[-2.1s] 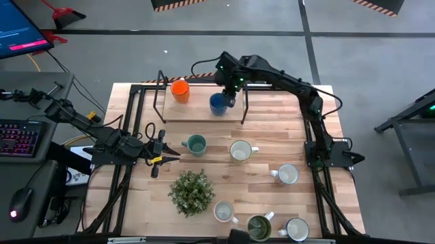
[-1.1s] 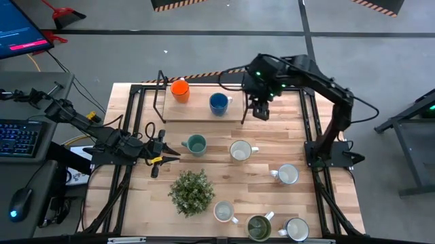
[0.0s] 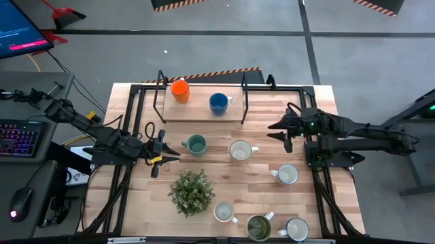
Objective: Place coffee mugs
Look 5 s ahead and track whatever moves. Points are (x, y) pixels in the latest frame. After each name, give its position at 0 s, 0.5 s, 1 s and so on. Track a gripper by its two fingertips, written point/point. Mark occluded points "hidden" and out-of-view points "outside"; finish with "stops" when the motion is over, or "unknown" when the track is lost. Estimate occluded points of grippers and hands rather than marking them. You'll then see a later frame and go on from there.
robot's left gripper: (181, 156)/(180, 159) (181, 156)/(180, 159) (182, 132)/(183, 135) (179, 113)/(181, 116) (182, 111)/(185, 116) (193, 114)/(194, 120) (195, 125)/(196, 131) (195, 131)/(196, 137) (196, 134)/(197, 139) stops

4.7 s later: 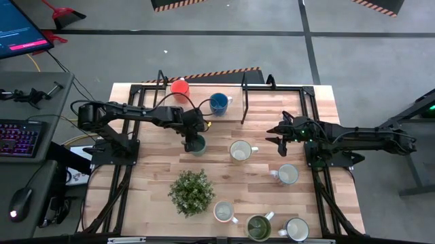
sage green mug: (196, 145) (195, 135) (195, 125) (187, 118) (178, 112) (175, 109) stops
robot's left gripper: (197, 136)/(198, 138) (198, 134)/(199, 134) (195, 115)/(195, 115) (179, 105)/(179, 105) (171, 103)/(171, 103) (169, 103)/(169, 103) (171, 102)/(171, 102) (171, 102)/(172, 103) (171, 102)/(172, 103) (170, 102)/(172, 103) (168, 99)/(171, 102)

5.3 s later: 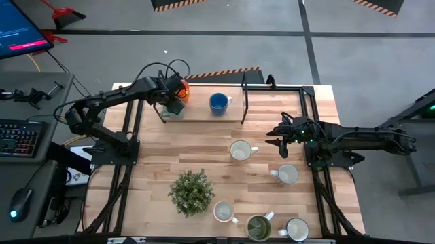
robot's left gripper: (166, 97)/(170, 99) (167, 97)/(170, 100) (166, 96)/(169, 99) (169, 114)/(172, 117) (161, 133)/(164, 137) (163, 147)/(165, 151) (179, 148)/(180, 152) (183, 140)/(184, 144) stops
robot's right gripper: (265, 141)/(266, 135) (265, 141)/(266, 135) (266, 142)/(267, 136) (266, 142)/(267, 136) (266, 142)/(267, 136) (266, 141)/(267, 136) (261, 132)/(261, 126) (263, 116)/(265, 109) (250, 132)/(251, 123) (244, 145)/(245, 136) (241, 146)/(242, 137)

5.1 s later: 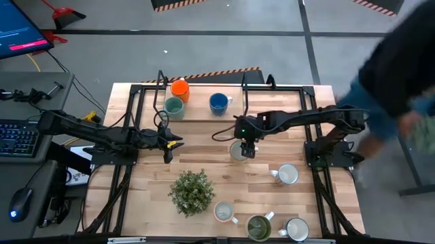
yellow mug with white interior: (241, 152) (242, 151) (241, 149) (233, 136) (219, 105) (213, 69) (202, 67) (209, 83) (213, 103) (216, 112) (220, 121)
robot's right gripper: (240, 146)/(242, 138) (239, 146)/(240, 139) (239, 143)/(239, 143) (231, 128)/(231, 127) (222, 91)/(222, 91) (218, 57)/(218, 57) (203, 54)/(203, 54) (211, 75)/(211, 75) (215, 95)/(215, 95) (217, 105)/(217, 105) (217, 114)/(217, 114)

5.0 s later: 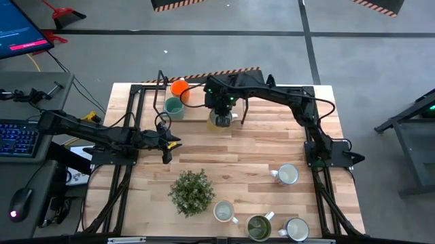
yellow mug with white interior: (220, 121) (220, 120) (220, 118) (220, 116) (221, 114) (222, 114) (222, 114) (225, 112) (227, 109) stops
robot's right gripper: (217, 114)/(217, 114) (216, 116)/(216, 116) (218, 110)/(218, 110) (218, 107)/(218, 107) (219, 105)/(219, 105) (220, 108)/(220, 108) (222, 107)/(222, 107) (225, 104)/(225, 104) (227, 102)/(227, 102) stops

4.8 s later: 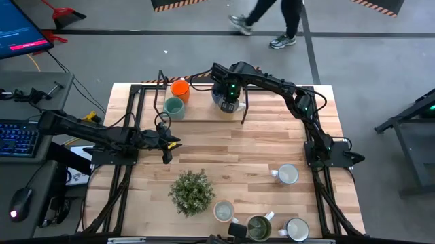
robot's right gripper: (228, 102)/(228, 102) (228, 102)/(228, 102) (229, 102)/(229, 102) (228, 102)/(228, 101) (228, 102)/(229, 98) (227, 99)/(229, 96) (232, 95)/(233, 91) (266, 111)/(267, 106) (288, 139)/(288, 135) (289, 138)/(288, 134) (273, 143)/(272, 140)

